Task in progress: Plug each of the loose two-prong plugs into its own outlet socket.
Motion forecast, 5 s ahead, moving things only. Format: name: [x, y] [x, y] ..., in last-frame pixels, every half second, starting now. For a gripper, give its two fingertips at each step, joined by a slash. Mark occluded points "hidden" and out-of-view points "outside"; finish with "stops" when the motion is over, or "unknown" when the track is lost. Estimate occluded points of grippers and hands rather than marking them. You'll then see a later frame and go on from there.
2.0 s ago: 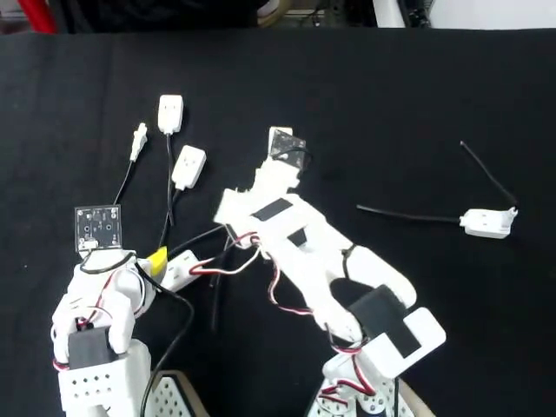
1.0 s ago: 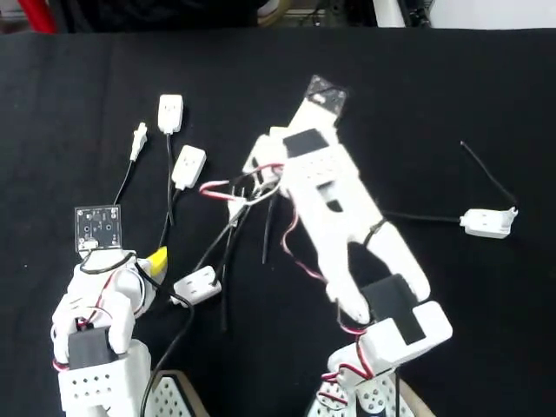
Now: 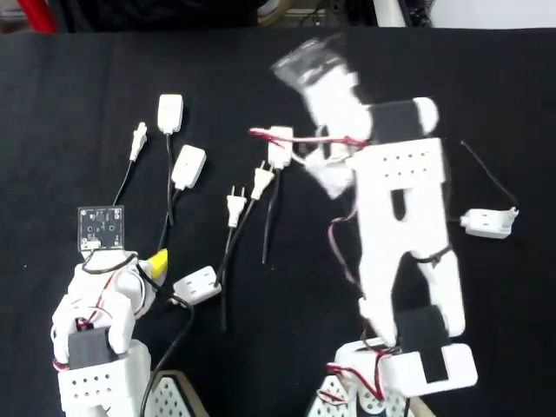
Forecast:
white two-prong plug with black cord: [346, 208] [341, 263] [344, 290] [344, 290] [344, 290] [344, 290] [344, 290] [344, 290] [344, 290] [342, 284] [360, 252]
right gripper: [324, 177]/[331, 172] [302, 250]/[305, 242] [301, 286]/[304, 271] [306, 281]/[324, 261] [307, 275]/[333, 264] [304, 273]/[332, 269] [298, 273]/[327, 272] [290, 278]/[320, 273] [300, 289]/[325, 276] [303, 286]/[317, 274] [325, 253]/[331, 243]

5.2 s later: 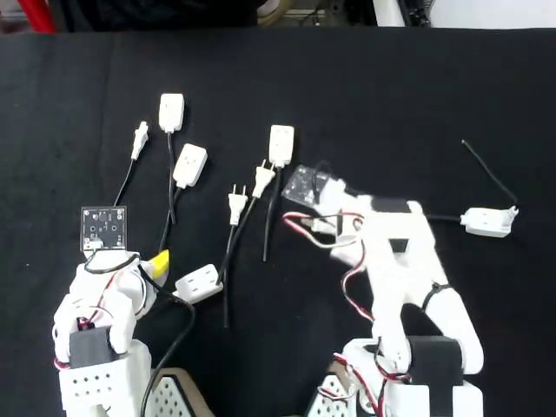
white two-prong plug with black cord: [372, 233] [373, 236] [374, 239] [375, 242] [377, 241] [377, 241] [378, 242] [378, 243] [381, 242] [380, 238] [371, 226]
right gripper: [338, 233]/[343, 223] [336, 235]/[343, 229] [334, 238]/[343, 234] [333, 241]/[342, 240] [332, 242]/[342, 239] [330, 235]/[348, 240] [330, 237]/[349, 242] [330, 239]/[349, 243] [329, 241]/[348, 245] [328, 245]/[345, 249] [327, 245]/[342, 249]

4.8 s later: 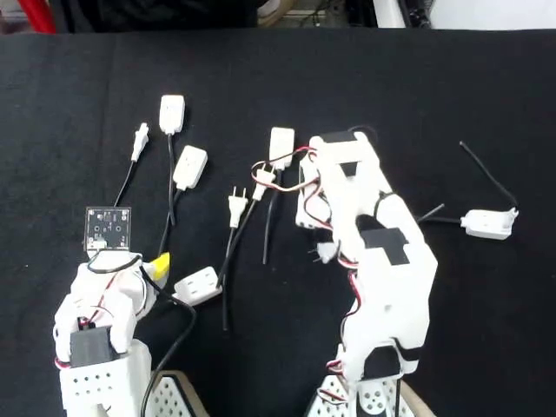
white two-prong plug with black cord: [376, 232] [361, 219] [339, 214] [334, 213] [333, 215] [333, 210] [332, 180] [328, 147] [303, 128] [255, 132] [228, 155]
left gripper: [163, 254]/[169, 253] [163, 254]/[169, 253] [163, 254]/[169, 253] [163, 254]/[169, 253] [163, 254]/[169, 253] [163, 254]/[169, 253] [164, 254]/[170, 253] [166, 253]/[172, 252] [176, 232]/[191, 233] [194, 215]/[230, 221] [183, 226]/[215, 233]
right gripper: [328, 245]/[343, 248] [327, 248]/[340, 250] [327, 256]/[339, 254] [326, 257]/[338, 255] [325, 255]/[335, 255] [324, 251]/[335, 251] [324, 225]/[335, 225] [317, 193]/[332, 192] [285, 173]/[300, 172] [236, 179]/[253, 177] [218, 209]/[235, 207]

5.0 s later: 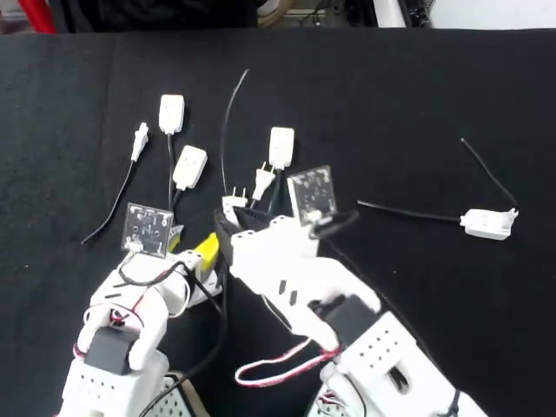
white two-prong plug with black cord: [228, 155] [207, 172] [207, 185] [207, 199] [229, 204] [246, 221] [258, 245] [270, 270] [273, 275] stops
left gripper: [183, 226]/[215, 233] [196, 232]/[214, 259] [179, 215]/[206, 230] [161, 197]/[198, 201] [180, 208]/[216, 213] [194, 224]/[231, 236] [178, 225]/[201, 231] [162, 226]/[171, 226] [161, 233]/[167, 232] [163, 240]/[169, 239] [163, 242]/[169, 241]
right gripper: [218, 209]/[235, 207] [211, 229]/[227, 223] [214, 238]/[229, 231] [216, 246]/[231, 239] [213, 257]/[228, 252] [222, 262]/[236, 256] [263, 241]/[274, 237] [304, 221]/[311, 218] [299, 250]/[310, 247] [267, 296]/[285, 290] [255, 313]/[278, 307]

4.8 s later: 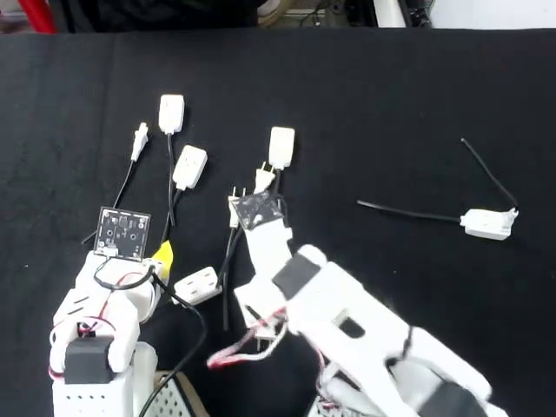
white two-prong plug with black cord: [273, 275] [273, 275] [272, 275] [275, 274] [297, 256] [312, 218] [317, 206] [313, 208] [312, 210] [313, 212] [315, 208]
right gripper: [257, 315]/[278, 308] [253, 308]/[277, 306] [257, 315]/[274, 311] [267, 318]/[279, 314] [294, 300]/[305, 298] [307, 265]/[319, 262] [309, 250]/[326, 248] [300, 253]/[322, 252] [296, 258]/[319, 257] [300, 261]/[319, 260] [306, 255]/[320, 255]

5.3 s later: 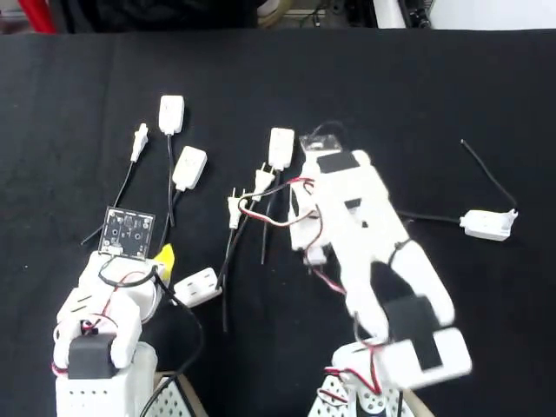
white two-prong plug with black cord: [316, 201] [294, 162] [295, 176] [305, 211] [299, 234] [301, 238] stops
left gripper: [164, 245]/[170, 244] [206, 244]/[215, 247] [209, 236]/[232, 243] [189, 236]/[222, 245] [174, 246]/[195, 251] [159, 248]/[165, 247] stops
right gripper: [308, 248]/[322, 247] [280, 217]/[296, 216] [286, 230]/[302, 228] [314, 255]/[328, 250] [320, 275]/[334, 264] [321, 281]/[337, 268] stops

